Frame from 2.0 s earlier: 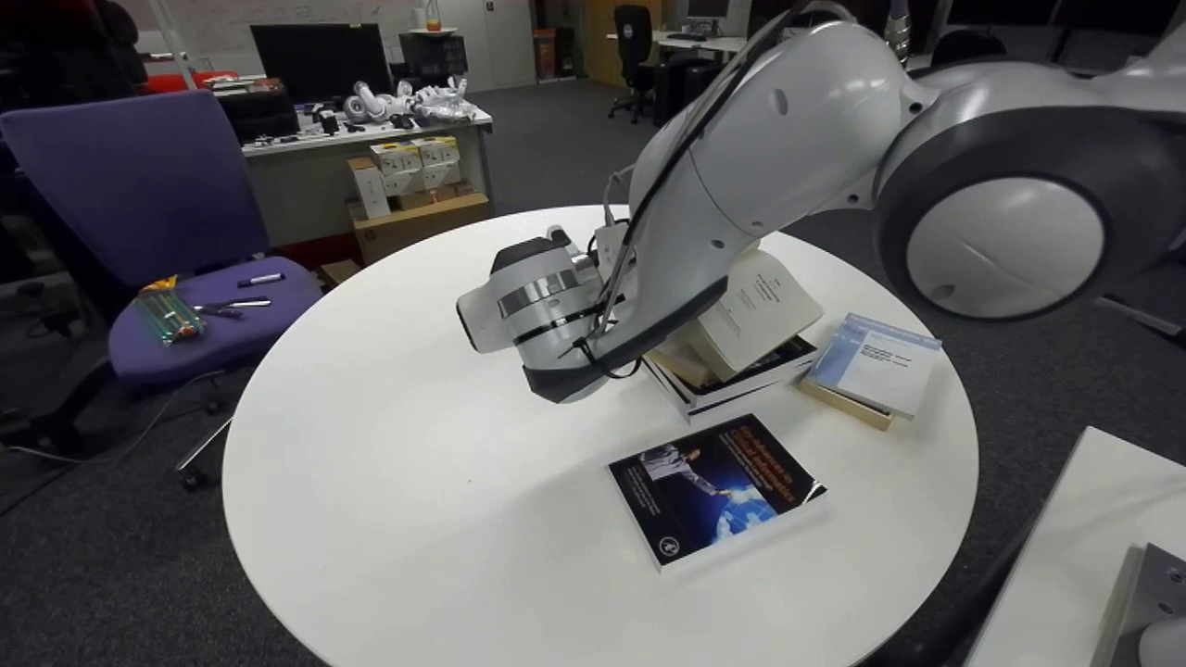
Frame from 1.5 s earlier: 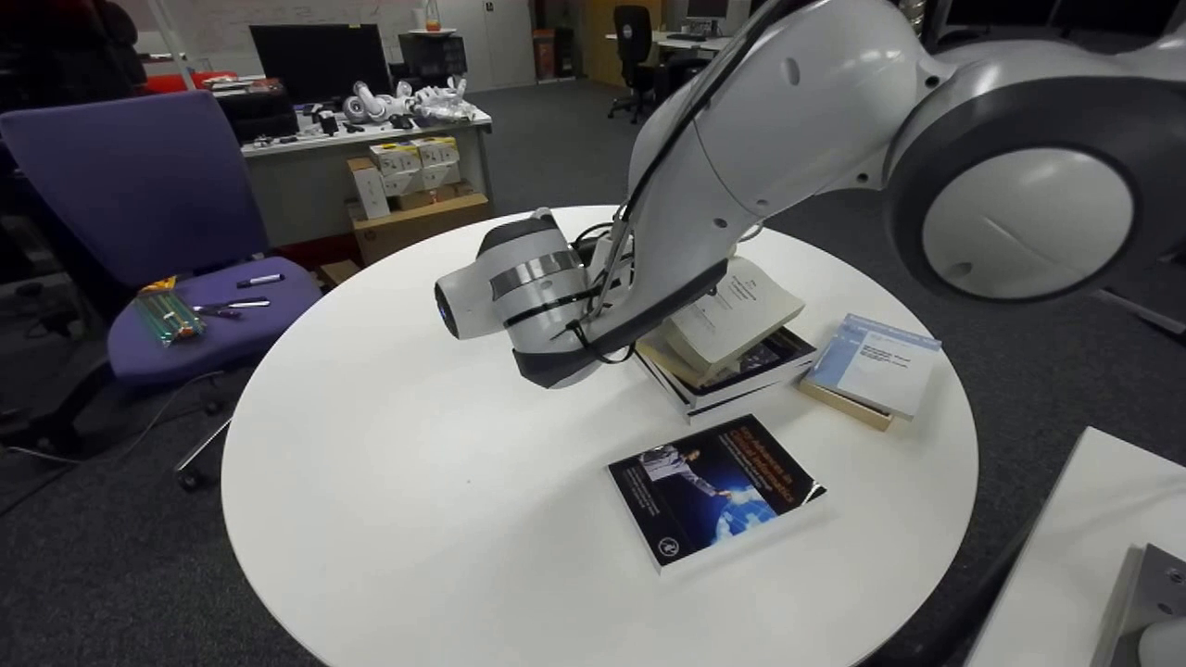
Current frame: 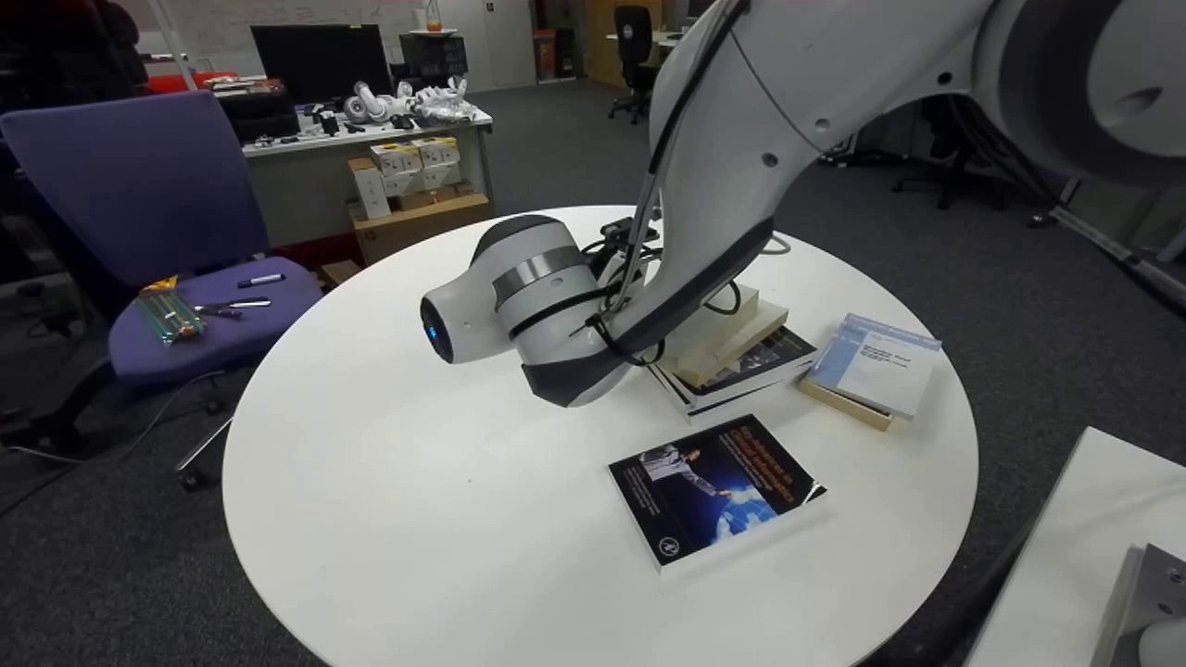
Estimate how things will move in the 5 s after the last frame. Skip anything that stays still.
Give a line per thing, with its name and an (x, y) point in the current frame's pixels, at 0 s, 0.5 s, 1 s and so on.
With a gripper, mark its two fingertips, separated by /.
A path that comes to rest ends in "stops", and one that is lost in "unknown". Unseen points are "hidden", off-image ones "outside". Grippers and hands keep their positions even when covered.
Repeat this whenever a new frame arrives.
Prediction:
gripper: (651, 234)/(639, 287) (688, 243)/(676, 297) (713, 253)/(693, 307) (692, 274)/(659, 319) (649, 277)/(607, 309) (627, 275)/(587, 295) (652, 290)/(618, 306) (706, 275)/(673, 296) (704, 247)/(673, 276) stops

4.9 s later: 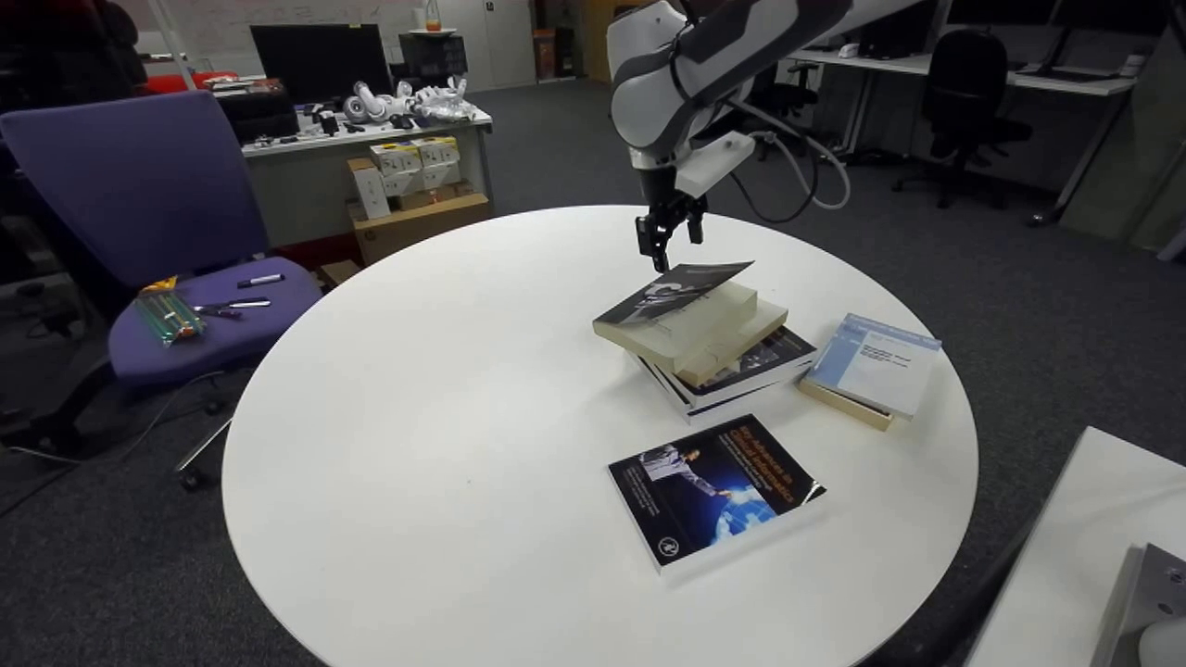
gripper: (696, 243)/(665, 271) (692, 249)/(659, 275) (678, 253)/(646, 279) (672, 262)/(640, 287) (677, 267)/(646, 291) (682, 270)/(652, 294) (685, 280)/(655, 304) (683, 279)/(658, 297) (696, 276)/(673, 289) (697, 276)/(674, 290) (694, 258)/(670, 279)

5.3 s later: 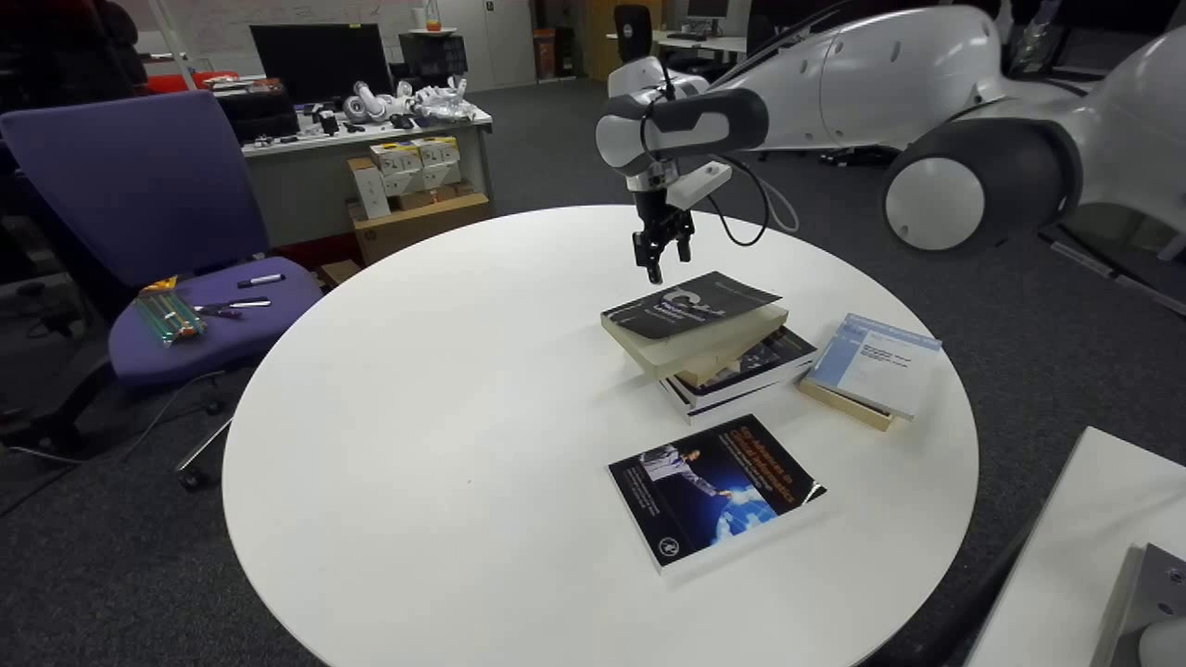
gripper: (685, 262)/(659, 284) (690, 281)/(664, 302) (706, 293)/(676, 311) (721, 285)/(688, 306) (727, 284)/(693, 305) (728, 283)/(693, 304) (718, 283)/(684, 303) (704, 294)/(669, 311) (710, 299)/(674, 313) (719, 294)/(683, 312) (695, 266)/(663, 290)

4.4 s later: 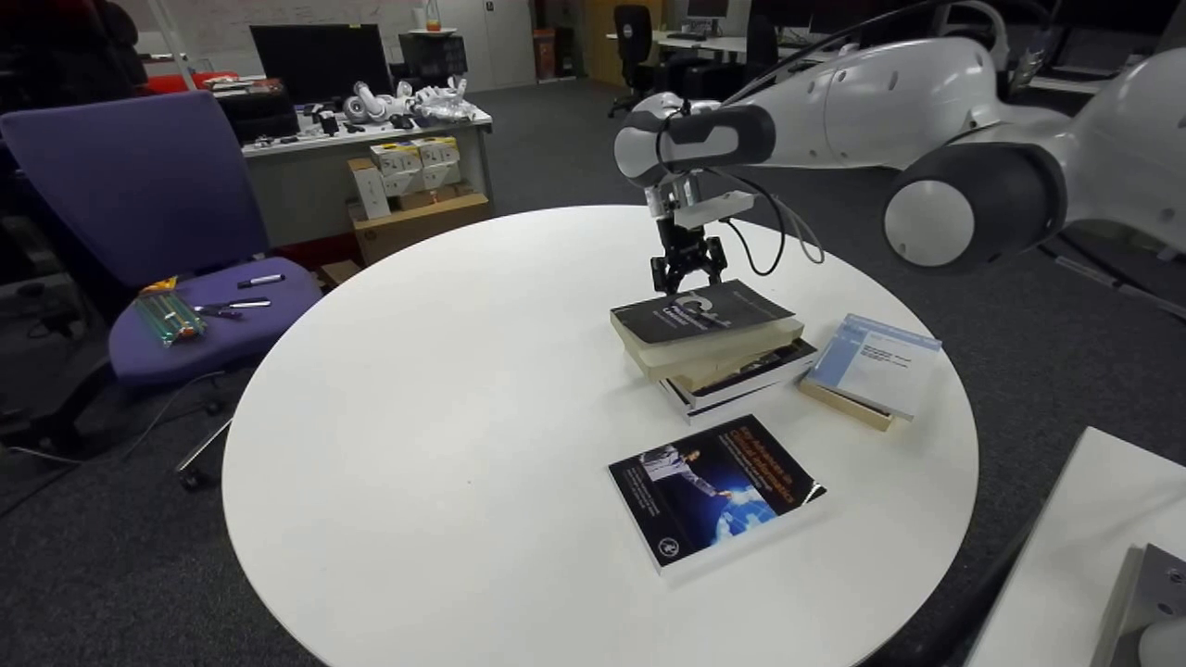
gripper: (717, 296)/(681, 313) (703, 271)/(671, 294) (650, 249)/(619, 275) (597, 257)/(568, 285) (577, 272)/(557, 301) (575, 275)/(557, 305) (555, 328)/(541, 360) (576, 362)/(577, 390) (605, 353)/(613, 376) (617, 359)/(626, 382) (621, 352)/(630, 376)

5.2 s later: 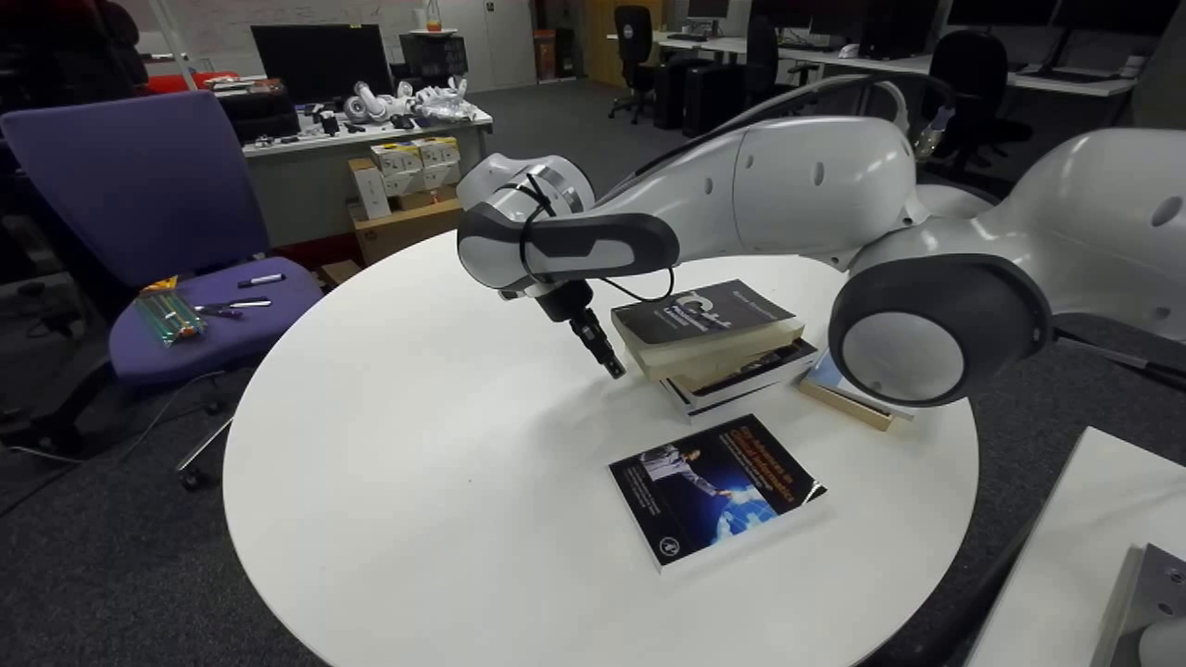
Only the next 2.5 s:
gripper: (608, 351)/(621, 374) (581, 355)/(604, 376) (581, 356)/(604, 377) (530, 351)/(558, 377) (487, 370)/(521, 396) (481, 377)/(520, 399)

